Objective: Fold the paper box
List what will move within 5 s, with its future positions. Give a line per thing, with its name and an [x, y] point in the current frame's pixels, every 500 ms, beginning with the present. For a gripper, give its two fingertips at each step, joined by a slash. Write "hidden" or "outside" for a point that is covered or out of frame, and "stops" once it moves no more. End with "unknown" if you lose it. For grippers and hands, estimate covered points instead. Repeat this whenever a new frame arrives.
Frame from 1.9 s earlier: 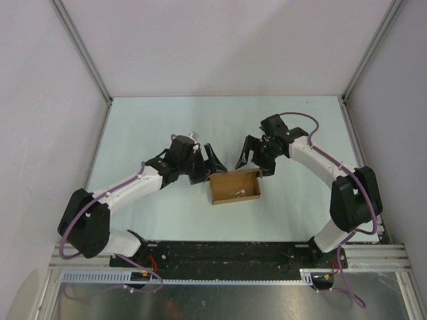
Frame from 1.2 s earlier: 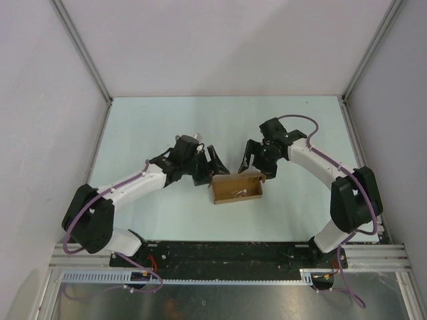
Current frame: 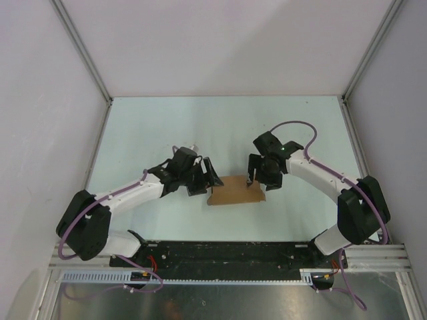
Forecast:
robot's left gripper: [207, 191]/[222, 184] [204, 195]/[219, 190] [206, 196]/[215, 194] [206, 196]/[215, 194] [208, 197]/[216, 194] [206, 195]/[215, 193] [203, 186]/[212, 184] [202, 194]/[217, 195] [199, 198]/[217, 200] [202, 200]/[219, 202] [205, 202]/[221, 203]
robot's right gripper: [248, 186]/[266, 189] [250, 190]/[267, 192] [250, 190]/[267, 192] [250, 190]/[267, 191] [249, 191]/[265, 192] [247, 191]/[263, 192] [244, 191]/[260, 194] [250, 199]/[268, 201] [246, 203]/[264, 204] stops

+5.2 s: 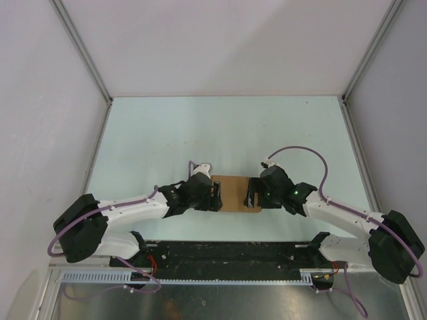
robot's right gripper: [245, 203]/[262, 203] [245, 203]/[261, 204] [244, 204]/[259, 204] [244, 205]/[258, 205] [247, 205]/[258, 206] [247, 205]/[258, 206] [248, 204]/[259, 204] [252, 193]/[268, 195] [249, 186]/[263, 187] [248, 187]/[261, 188] [247, 185]/[259, 187]

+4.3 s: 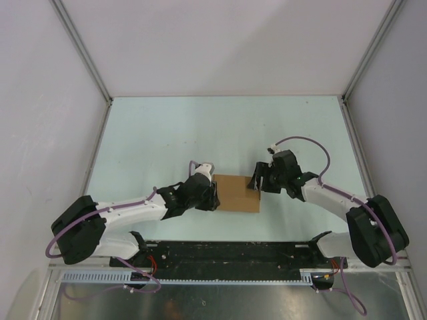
robot's left gripper: [211, 201]/[219, 203] [211, 200]/[217, 202] [211, 199]/[217, 201] [210, 198]/[216, 199] [209, 197]/[214, 198] [203, 193]/[209, 195] [224, 164]/[232, 167] [239, 162]/[245, 165] [242, 167]/[247, 170] [244, 167]/[249, 170] [246, 167]/[250, 171]
robot's right gripper: [248, 186]/[261, 188] [247, 185]/[259, 187] [246, 184]/[258, 186] [246, 184]/[258, 186] [247, 184]/[258, 186] [247, 183]/[259, 185] [252, 177]/[265, 180] [262, 190]/[274, 192] [256, 201]/[267, 201] [253, 201]/[260, 201] [254, 201]/[255, 201]

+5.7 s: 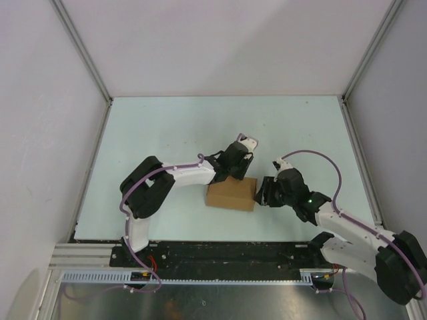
brown cardboard box: [232, 193] [229, 197] [228, 199] [227, 203] [227, 205] [229, 206] [230, 207] [232, 208] [233, 209] stops
robot's left gripper: [240, 168]/[245, 171] [220, 170]/[225, 173] [212, 175]/[217, 177] [208, 186]/[213, 188] [208, 184]/[214, 185] [216, 180]/[221, 182] [217, 183]/[222, 184] [220, 185]/[225, 187] [214, 187]/[220, 189] [207, 198]/[213, 199] [210, 215]/[216, 216]
robot's right gripper: [254, 198]/[262, 198] [256, 210]/[258, 211] [250, 215]/[251, 215] [251, 203]/[251, 203] [255, 196]/[255, 196] [254, 196]/[255, 196] [251, 196]/[252, 196] [250, 196]/[250, 196] [252, 196]/[252, 196] [254, 209]/[255, 209] [249, 228]/[249, 228]

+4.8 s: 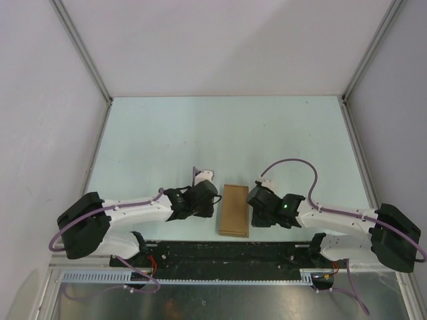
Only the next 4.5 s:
brown cardboard box: [235, 211] [234, 211] [234, 213] [236, 213] [237, 213] [238, 210] [239, 193] stops
robot's left gripper: [206, 209]/[212, 210] [213, 220]/[219, 221] [214, 225]/[220, 227] [215, 226]/[221, 227] [216, 226]/[222, 228] [217, 223]/[223, 224] [216, 200]/[222, 201] [191, 191]/[205, 192] [162, 181]/[184, 178] [158, 184]/[182, 181]
robot's right gripper: [253, 223]/[253, 223] [248, 231]/[248, 231] [247, 232]/[247, 232] [249, 233]/[249, 233] [251, 235]/[252, 235] [252, 226]/[253, 226] [250, 207]/[251, 207] [263, 191]/[274, 193] [284, 181]/[300, 189] [293, 181]/[308, 191]

